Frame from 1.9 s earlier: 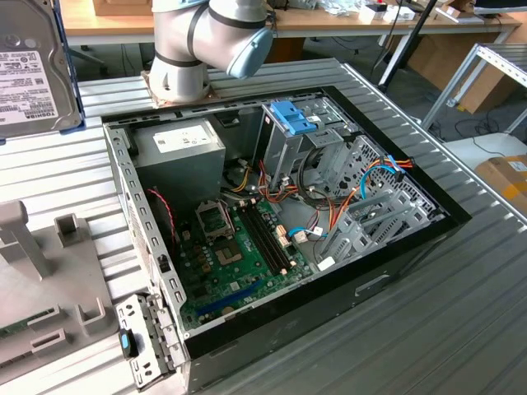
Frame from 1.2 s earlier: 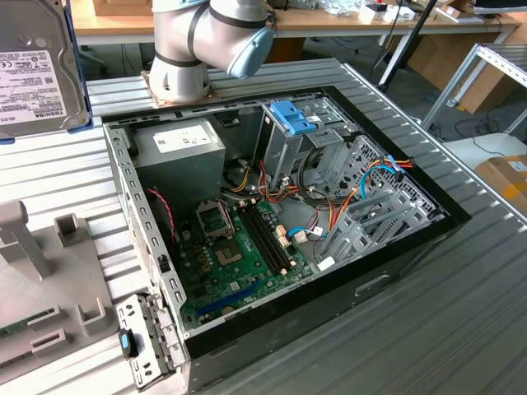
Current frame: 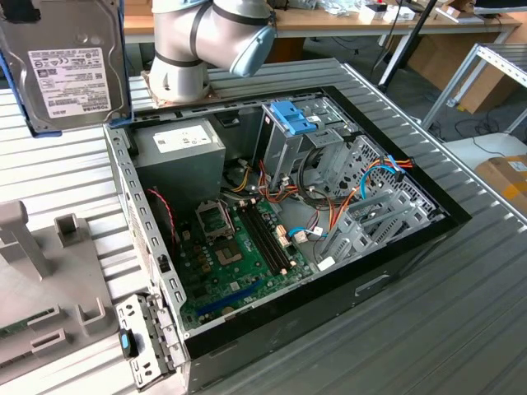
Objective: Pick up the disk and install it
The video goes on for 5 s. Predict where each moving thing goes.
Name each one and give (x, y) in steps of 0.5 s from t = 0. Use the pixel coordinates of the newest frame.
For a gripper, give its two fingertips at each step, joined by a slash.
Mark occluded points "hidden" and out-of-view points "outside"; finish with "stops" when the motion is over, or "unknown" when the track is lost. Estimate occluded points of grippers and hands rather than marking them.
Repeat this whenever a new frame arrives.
hard disk in blue caddy: (66, 57) (99, 55) (124, 54) (143, 53) (153, 54) (163, 54) (172, 60) (184, 63) (194, 65) (198, 67) (200, 70)
gripper: (21, 13)/(26, 28) (71, 12)/(78, 25) (96, 11)/(103, 24) (114, 10)/(122, 23) (133, 10)/(141, 22) (134, 10)/(143, 23) (141, 15)/(150, 28) (158, 19)/(167, 32) (171, 23)/(181, 36) (173, 25)/(184, 38) (176, 28)/(186, 42)

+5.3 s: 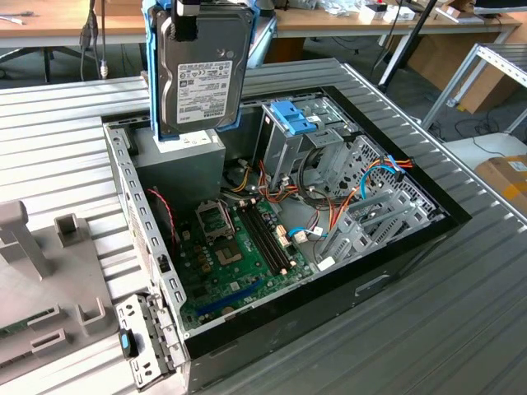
hard disk in blue caddy: (202, 72) (206, 77) (209, 80) (211, 81) (215, 80) (219, 80) (224, 79) (228, 78) (231, 80) (233, 82) (236, 85)
gripper: (176, 28)/(186, 42) (180, 33)/(190, 48) (182, 37)/(193, 52) (186, 37)/(197, 52) (194, 37)/(205, 51) (201, 36)/(213, 50) (205, 36)/(217, 50) (206, 36)/(218, 50) (206, 36)/(218, 50) (207, 36)/(218, 50) (212, 42)/(224, 57)

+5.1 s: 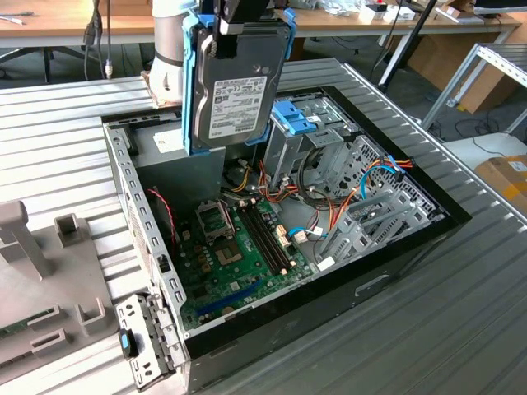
hard disk in blue caddy: (236, 86) (241, 92) (245, 98) (254, 105) (269, 105) (286, 103) (292, 102) (295, 103) (297, 106) (302, 106) (308, 105)
gripper: (212, 43)/(225, 57) (216, 47)/(228, 62) (222, 55)/(235, 71) (232, 65)/(245, 81) (249, 64)/(263, 80) (268, 63)/(282, 78) (277, 62)/(292, 77) (279, 64)/(294, 79) (282, 66)/(296, 82) (287, 66)/(302, 81) (294, 65)/(309, 80)

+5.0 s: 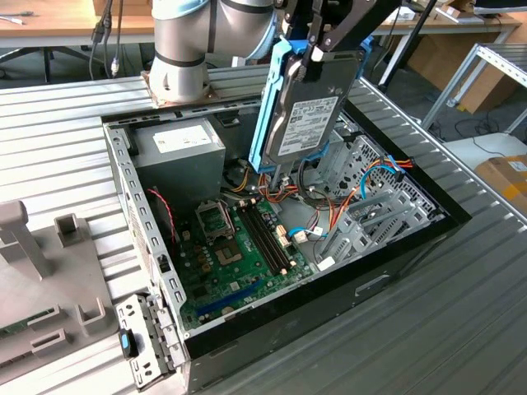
hard disk in blue caddy: (308, 105) (312, 106) (317, 107) (321, 108) (325, 109) (329, 109) (333, 109) (337, 109) (342, 111) (348, 114) (353, 116)
gripper: (294, 65)/(309, 80) (299, 64)/(314, 79) (305, 68)/(321, 83) (307, 69)/(322, 84) (313, 68)/(329, 83) (314, 68)/(330, 83) (317, 68)/(332, 83) (325, 69)/(341, 84) (331, 72)/(347, 86) (337, 74)/(354, 89) (344, 76)/(360, 91)

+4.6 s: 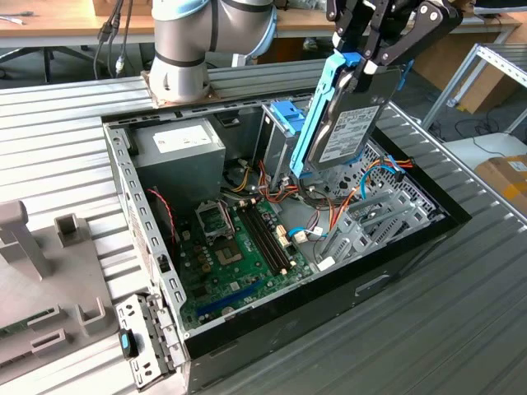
hard disk in blue caddy: (349, 114) (354, 116) (362, 122) (371, 131) (379, 137) (387, 142) (395, 148) (401, 151) (407, 152) (412, 153) (412, 155)
gripper: (339, 75)/(355, 89) (345, 76)/(361, 91) (352, 79)/(369, 94) (366, 90)/(384, 105) (375, 98)/(394, 114) (382, 104)/(400, 121) (389, 111)/(408, 128) (405, 109)/(423, 126) (410, 111)/(428, 127) (416, 114)/(434, 130) (414, 117)/(432, 133)

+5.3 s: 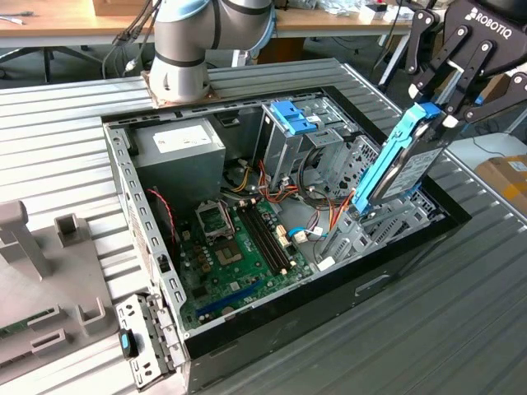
hard disk in blue caddy: (410, 157) (411, 160) (410, 164) (407, 168) (404, 171) (401, 175) (397, 181) (391, 189) (386, 196) (381, 203) (376, 209)
gripper: (413, 120)/(431, 135) (415, 122)/(433, 138) (412, 127)/(430, 142) (410, 131)/(427, 147) (408, 133)/(425, 149) (404, 139)/(421, 155) (399, 148)/(415, 163) (393, 156)/(409, 171) (387, 165)/(402, 180) (384, 171)/(398, 186) (383, 172)/(397, 186)

